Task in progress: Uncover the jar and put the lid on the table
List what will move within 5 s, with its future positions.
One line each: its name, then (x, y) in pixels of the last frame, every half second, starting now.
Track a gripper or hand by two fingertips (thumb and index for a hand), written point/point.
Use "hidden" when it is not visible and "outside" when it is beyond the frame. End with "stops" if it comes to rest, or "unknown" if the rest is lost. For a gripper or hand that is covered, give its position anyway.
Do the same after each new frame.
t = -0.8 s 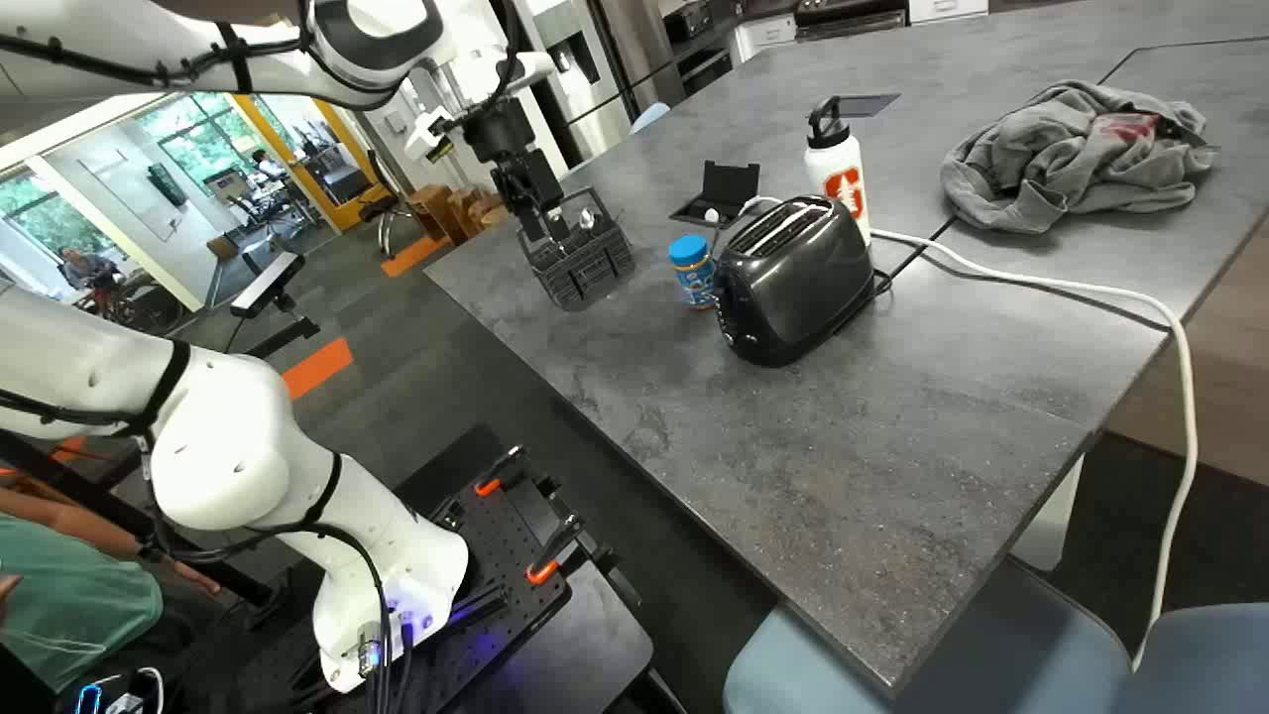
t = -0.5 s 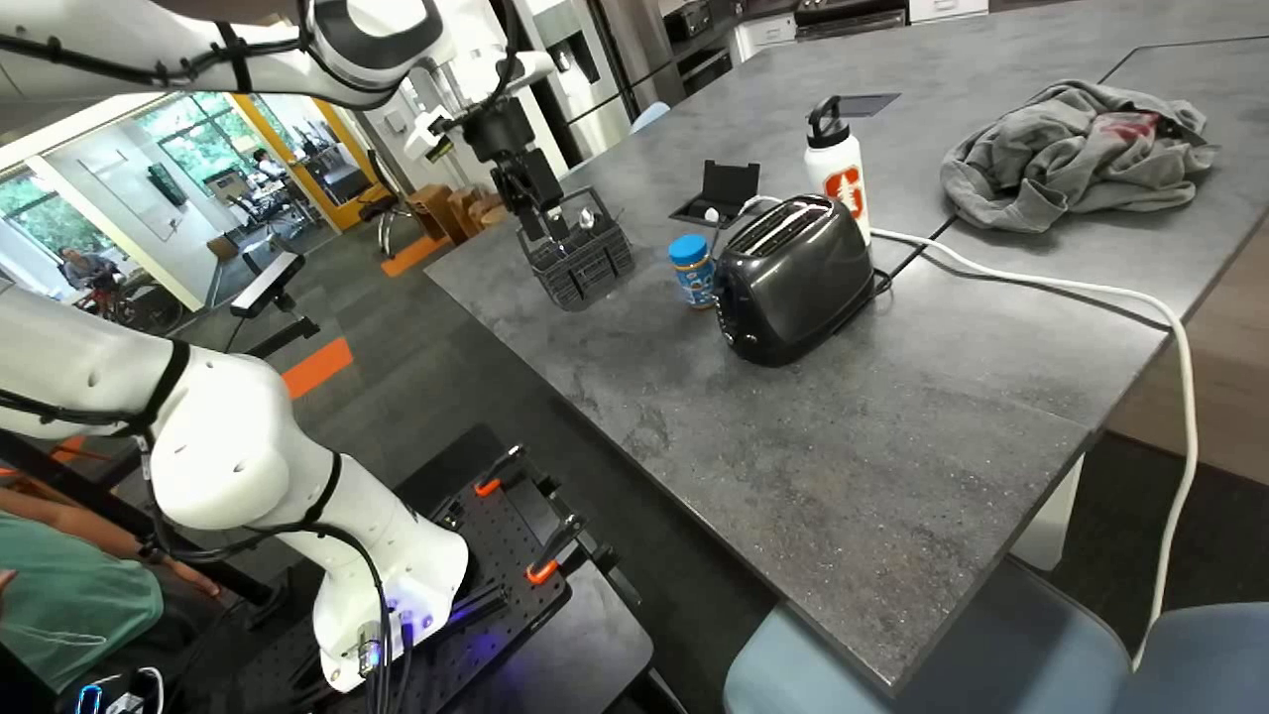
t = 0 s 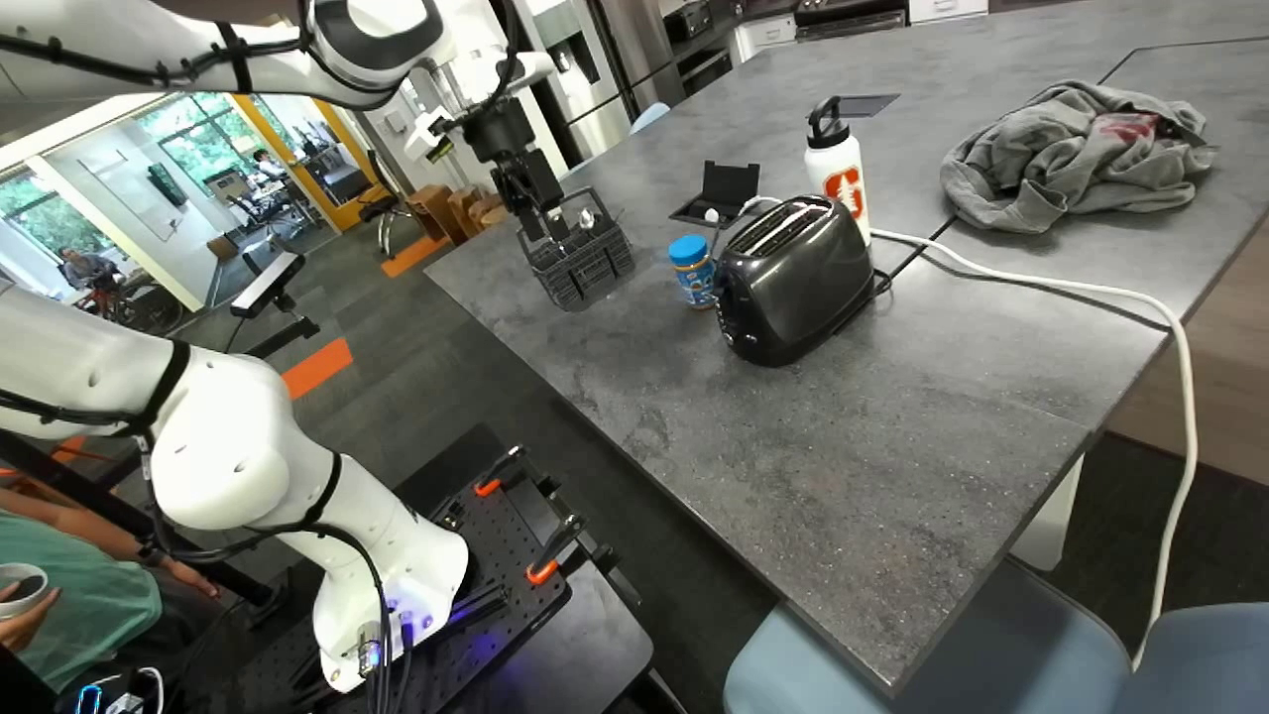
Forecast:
human hand: (18, 583)/(57, 589) (90, 564)/(124, 568) (107, 556)/(133, 558) (6, 576)/(23, 575) (39, 580)/(70, 582) (60, 585)/(97, 589) (74, 590)/(110, 594) (86, 595)/(122, 599) (90, 595)/(125, 599) (93, 595)/(125, 601) outside
gripper: (565, 237)/(540, 238) (579, 224)/(554, 218) (626, 225)/(603, 216) (632, 221)/(610, 212) (651, 241)/(631, 232) (669, 247)/(648, 237) (692, 250)/(671, 239) (698, 250)/(677, 237) (701, 251)/(681, 238) stops

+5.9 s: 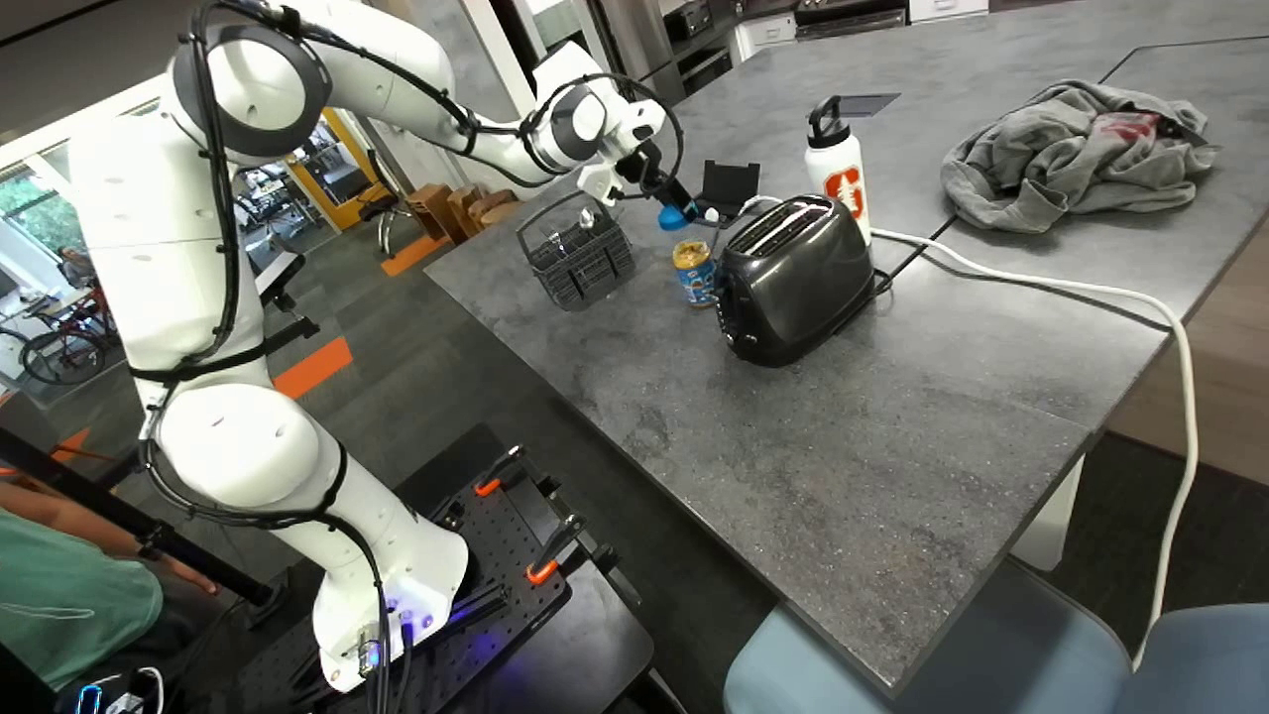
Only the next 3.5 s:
blue jar lid: (676, 216) (617, 220) (597, 229) (601, 256) (612, 282) (627, 294) (632, 300) (632, 303)
human hand: outside outside (0, 607)/(16, 613) (31, 617)/(54, 625) (64, 625)/(91, 635) (76, 626)/(102, 635) (42, 619)/(67, 627) (8, 613)/(34, 621)
gripper: (694, 218)/(676, 209) (639, 214)/(620, 214) (614, 223)/(593, 222) (611, 251)/(590, 249) (631, 280)/(611, 278) (645, 292)/(625, 290) (645, 294)/(622, 290) (638, 275)/(616, 271)

